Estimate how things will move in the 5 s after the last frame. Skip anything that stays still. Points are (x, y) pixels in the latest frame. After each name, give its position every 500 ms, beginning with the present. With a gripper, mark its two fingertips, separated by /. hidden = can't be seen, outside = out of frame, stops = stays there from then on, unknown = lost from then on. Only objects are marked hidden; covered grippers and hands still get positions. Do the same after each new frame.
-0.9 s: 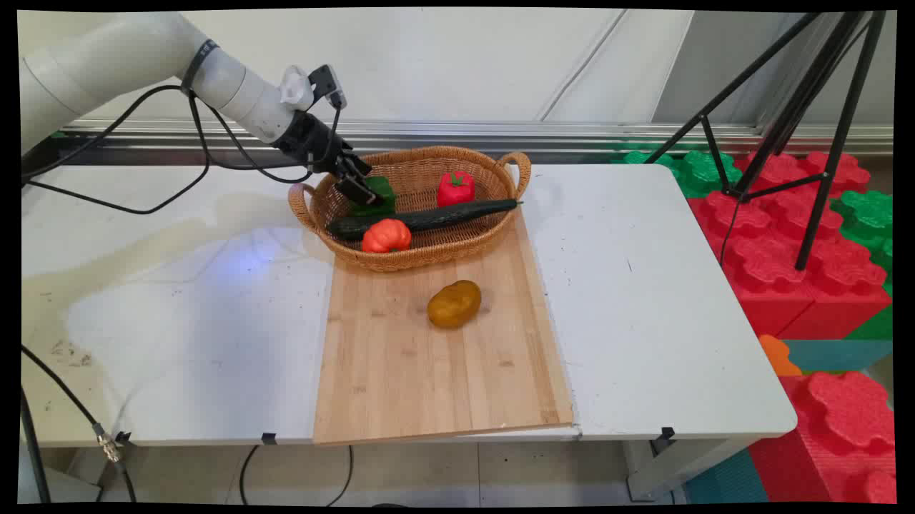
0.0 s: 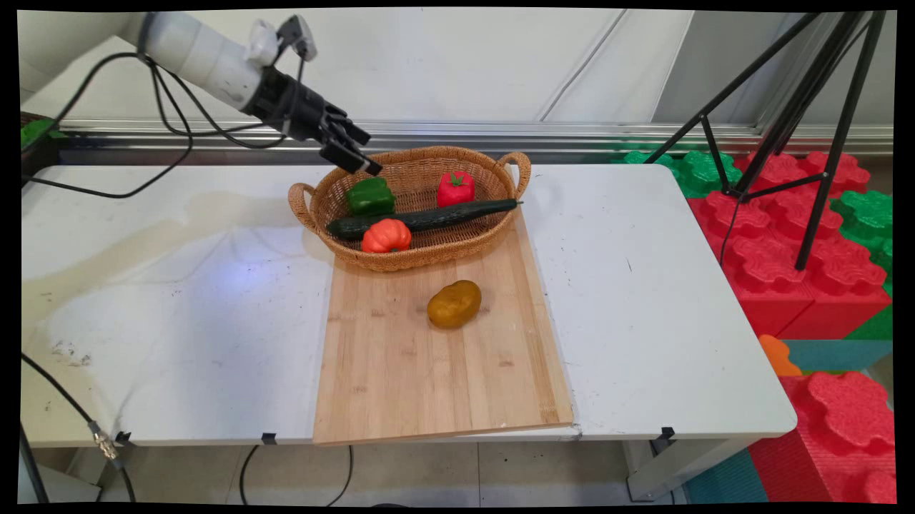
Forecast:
black robot gripper: (379, 171)/(367, 140) (360, 152)/(353, 120) (342, 132)/(338, 101) (327, 117)/(327, 86) (340, 124)/(342, 90) (372, 200)/(373, 155) (400, 259)/(396, 212) (423, 298)/(416, 250) (440, 313)/(431, 266) (455, 322)/(444, 277) (467, 325)/(454, 286)

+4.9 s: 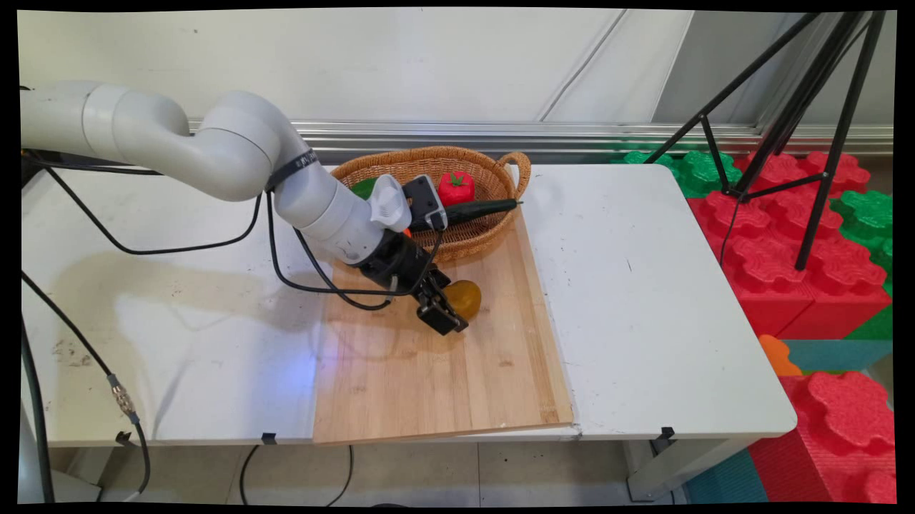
brown potato: (455, 304) (457, 302) (453, 294) (438, 279) (419, 260) (398, 234) (389, 196) (379, 158) (380, 145) (390, 156) (399, 166)
black robot gripper: (466, 327)/(453, 284) (469, 318)/(457, 289) (465, 310)/(453, 281) (449, 296)/(437, 263) (429, 277)/(418, 242) (407, 251)/(398, 213) (397, 212)/(388, 177) (388, 172)/(378, 141) (388, 160)/(378, 130) (397, 170)/(388, 141) (407, 180)/(398, 153)

